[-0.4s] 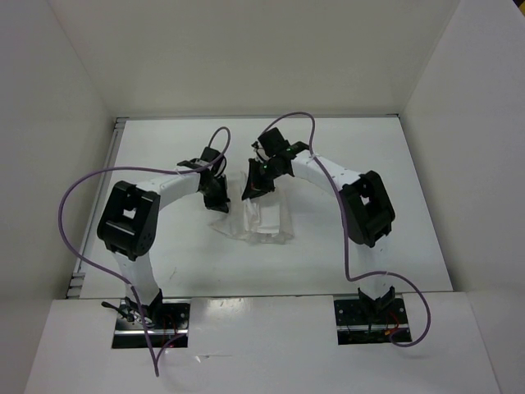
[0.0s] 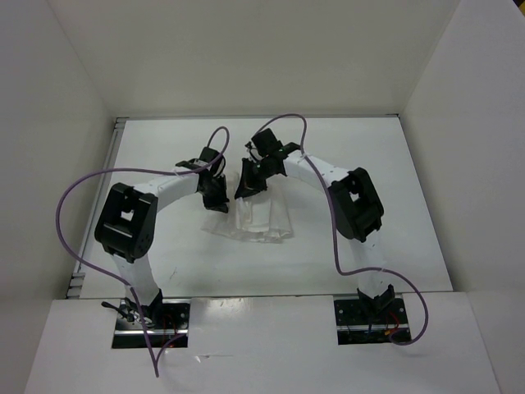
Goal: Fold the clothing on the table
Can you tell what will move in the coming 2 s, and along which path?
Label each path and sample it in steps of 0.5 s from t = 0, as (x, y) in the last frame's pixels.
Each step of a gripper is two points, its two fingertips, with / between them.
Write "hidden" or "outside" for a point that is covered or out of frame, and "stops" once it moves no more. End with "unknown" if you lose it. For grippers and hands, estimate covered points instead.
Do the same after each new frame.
robot's left gripper: (228, 211)/(228, 211) (208, 180)/(213, 179) (245, 200)/(245, 199) (225, 228)/(225, 228) (220, 232)/(220, 232)
robot's right gripper: (236, 198)/(236, 198) (225, 188)/(235, 192) (266, 171)/(275, 175) (264, 193)/(273, 197) (266, 223)/(266, 223)

